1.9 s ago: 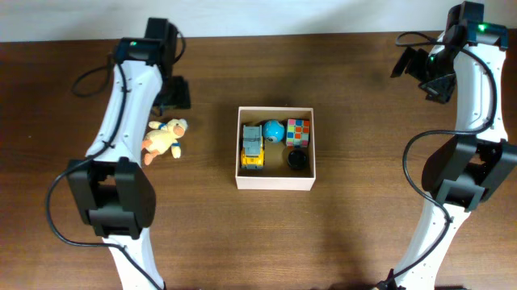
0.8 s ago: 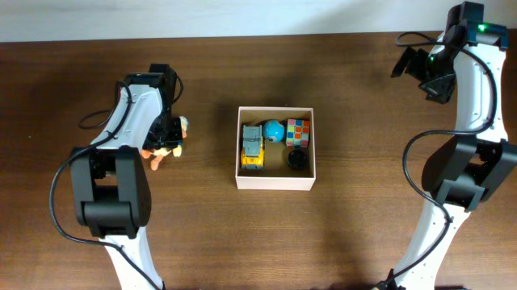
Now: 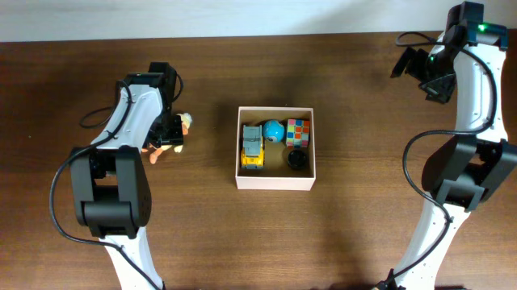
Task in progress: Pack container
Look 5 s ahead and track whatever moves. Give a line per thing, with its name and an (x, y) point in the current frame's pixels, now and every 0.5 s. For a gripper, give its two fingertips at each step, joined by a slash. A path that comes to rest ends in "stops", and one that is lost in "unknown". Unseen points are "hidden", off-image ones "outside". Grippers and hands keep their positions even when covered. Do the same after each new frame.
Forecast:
yellow plush duck: (168, 135) (171, 129) (175, 125) (177, 125) (176, 107) (193, 93) (234, 107) (267, 122) (282, 139) (291, 154) (286, 158)
robot's left gripper: (149, 146)/(172, 144) (148, 125)/(176, 125) (160, 116)/(172, 117) (169, 120)/(169, 120) (168, 102)/(168, 102) (175, 80)/(175, 80) (228, 107)/(228, 107) (261, 114)/(261, 114) (275, 121)/(275, 121) (288, 148)/(288, 148) (288, 151)/(288, 151)

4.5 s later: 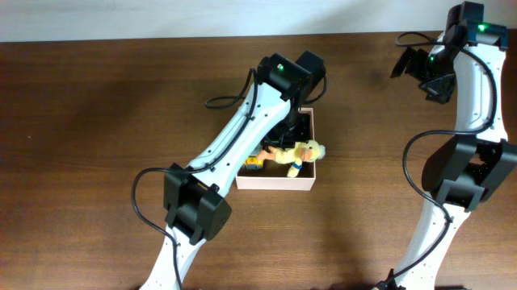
yellow plush duck: (291, 154) (286, 158) (282, 161) (279, 164) stops
robot's left gripper: (288, 148)/(288, 148) (288, 151)/(288, 151) (279, 155)/(279, 155) (277, 159)/(277, 159) (263, 158)/(293, 158) (256, 141)/(286, 138) (203, 65)/(244, 53) (95, 57)/(136, 37) (71, 63)/(111, 41) (76, 78)/(116, 57) outside/(36, 12)

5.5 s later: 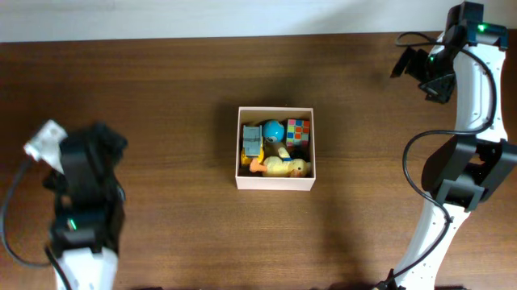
robot's left gripper: (59, 162)/(92, 125) (80, 190)/(124, 169) (106, 198)/(149, 185) stops
robot's right gripper: (391, 75)/(422, 95) (391, 75)/(422, 95) (391, 75)/(422, 95) (391, 75)/(422, 95) (391, 75)/(422, 95) (391, 75)/(422, 95) (383, 63)/(425, 68) (376, 114)/(425, 100) (345, 183)/(386, 163) (352, 189)/(394, 176) (359, 186)/(403, 177)

